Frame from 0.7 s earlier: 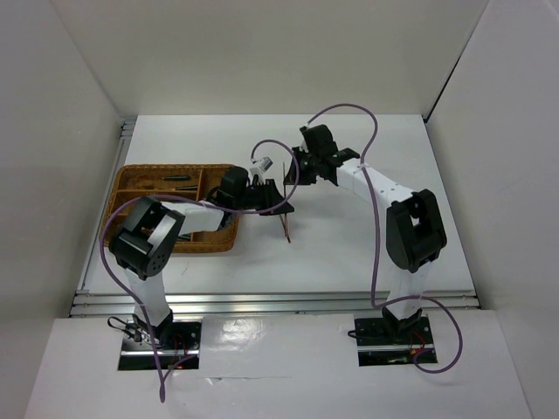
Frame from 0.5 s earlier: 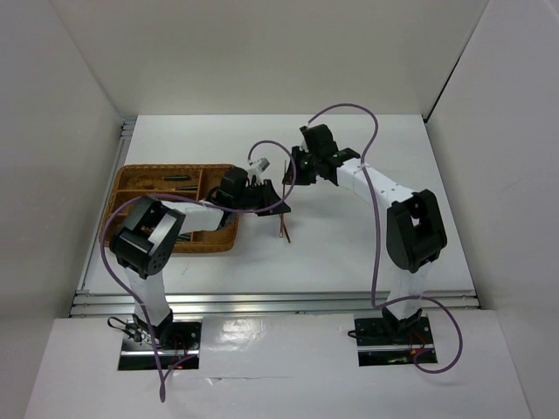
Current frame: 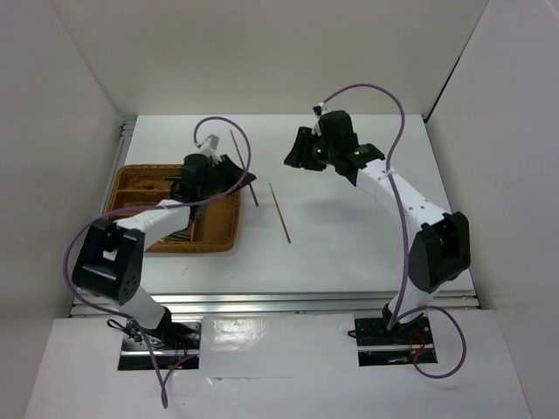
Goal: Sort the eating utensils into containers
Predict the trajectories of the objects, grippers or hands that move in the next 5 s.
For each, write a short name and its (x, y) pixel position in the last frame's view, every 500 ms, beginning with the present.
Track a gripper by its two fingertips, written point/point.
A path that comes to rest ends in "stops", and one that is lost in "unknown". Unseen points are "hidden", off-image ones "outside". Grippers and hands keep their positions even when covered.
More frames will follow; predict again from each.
copper chopstick: (245, 168) (229, 178) (216, 188) (220, 200) (223, 209) stops
copper chopstick: (280, 213) (280, 213) (280, 213) (280, 213) (280, 213) (280, 213) (281, 211) (281, 204) (275, 188) (267, 180) (262, 184)
robot's left gripper: (253, 177)/(254, 176) (207, 178)/(208, 177) (222, 201)/(223, 201) (218, 211)/(228, 208) (209, 188)/(224, 184) (208, 189)/(223, 185) (211, 187)/(227, 183) (238, 204)/(251, 202) (266, 208)/(276, 208) (264, 201)/(274, 200) (269, 197)/(271, 197)
robot's right gripper: (286, 162)/(297, 163) (287, 176)/(298, 177) (286, 187)/(295, 188) (278, 203)/(288, 203) (274, 209)/(283, 208) (276, 209)/(284, 209) (281, 206)/(281, 206) (289, 199)/(289, 199) (274, 180)/(274, 180) (266, 178)/(266, 178) (265, 179)/(265, 179)

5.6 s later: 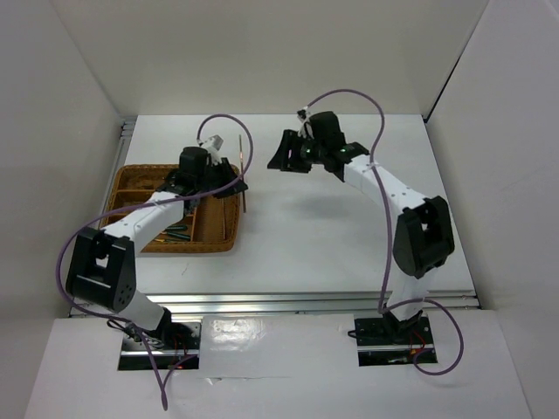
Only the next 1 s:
copper chopstick: (242, 174) (221, 193) (218, 208)
robot's left gripper: (245, 187)/(247, 187) (221, 206)/(223, 206) (213, 216)/(223, 214)
robot's right gripper: (268, 166)/(280, 168) (282, 161)/(300, 164) (289, 160)/(308, 163)

